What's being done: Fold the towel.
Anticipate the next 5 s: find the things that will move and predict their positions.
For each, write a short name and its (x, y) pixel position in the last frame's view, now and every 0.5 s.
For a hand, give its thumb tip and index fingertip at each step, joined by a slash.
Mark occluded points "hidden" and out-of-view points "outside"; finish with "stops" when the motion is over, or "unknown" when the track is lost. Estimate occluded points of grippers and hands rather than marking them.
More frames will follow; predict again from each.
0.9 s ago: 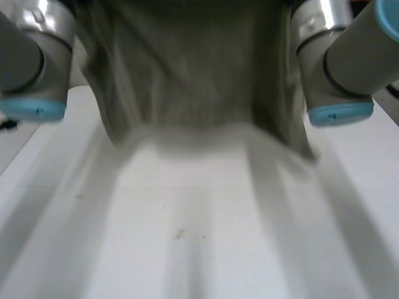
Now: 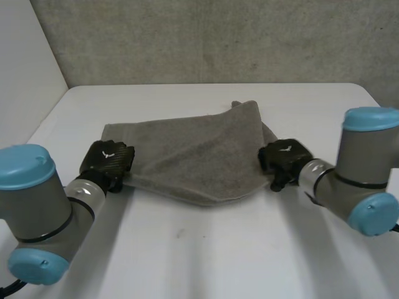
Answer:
gray towel: (194, 155) (203, 150) (199, 131) (197, 121) (197, 129) (197, 136) (198, 164) (197, 167) (197, 167) (201, 168) (223, 194)
left robot hand: (122, 181)/(129, 171) (108, 162)/(115, 151) (82, 110)/(91, 97) (71, 86)/(80, 72) (90, 123)/(97, 109) (108, 159)/(114, 147) (85, 207)/(110, 156) (95, 213)/(117, 173) (98, 227)/(118, 189) (100, 210)/(109, 199) (84, 200)/(98, 188)
right robot hand: (274, 188)/(265, 170) (306, 183)/(297, 149) (341, 128)/(329, 103) (354, 99)/(340, 81) (322, 125)/(309, 110) (290, 151)/(279, 138) (306, 193)/(294, 179) (309, 194)/(296, 179) (310, 195)/(298, 181) (316, 196)/(307, 184) (346, 197)/(331, 185)

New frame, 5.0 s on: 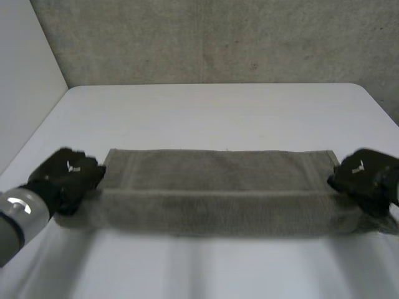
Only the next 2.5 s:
gray towel: (224, 196) (221, 176) (224, 180) (224, 180) (227, 178) (246, 187)
left robot hand: (83, 199)/(97, 187) (124, 143)/(133, 132) (122, 143)/(141, 93) (130, 174)/(136, 113) (127, 178)/(132, 117) (123, 174)/(128, 113)
right robot hand: (348, 197)/(333, 185) (299, 141)/(291, 133) (324, 138)/(307, 98) (344, 210)/(330, 174) (352, 194)/(343, 179) (283, 136)/(266, 117)

